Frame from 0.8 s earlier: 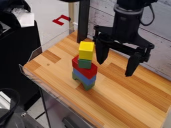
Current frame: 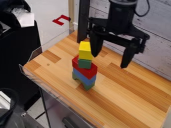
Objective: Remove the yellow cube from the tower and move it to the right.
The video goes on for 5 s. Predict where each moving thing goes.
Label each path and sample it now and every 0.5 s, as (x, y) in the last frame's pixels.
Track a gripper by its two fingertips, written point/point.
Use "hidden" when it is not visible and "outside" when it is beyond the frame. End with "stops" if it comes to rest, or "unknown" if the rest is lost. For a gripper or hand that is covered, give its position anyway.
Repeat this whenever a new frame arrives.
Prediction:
yellow cube: (86, 51) (86, 51) (86, 51) (86, 51) (86, 51) (86, 51) (86, 51) (93, 41) (120, 59) (150, 86) (147, 104)
black robot gripper: (95, 56)/(123, 67) (83, 50)/(112, 57) (73, 53)/(103, 57) (73, 54)/(101, 58) (74, 56)/(101, 59) (76, 57)/(98, 60) (76, 58)/(95, 59) (82, 48)/(101, 51) (108, 64)/(127, 71) (137, 88)/(156, 99) (135, 106)/(153, 117)

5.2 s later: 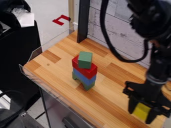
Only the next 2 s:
yellow cube: (142, 111) (130, 113) (129, 113) (128, 115) (128, 115)
black robot gripper: (131, 113)/(148, 123) (120, 116)/(137, 125) (118, 116)/(135, 124) (117, 107)/(141, 118) (119, 94)/(147, 107)

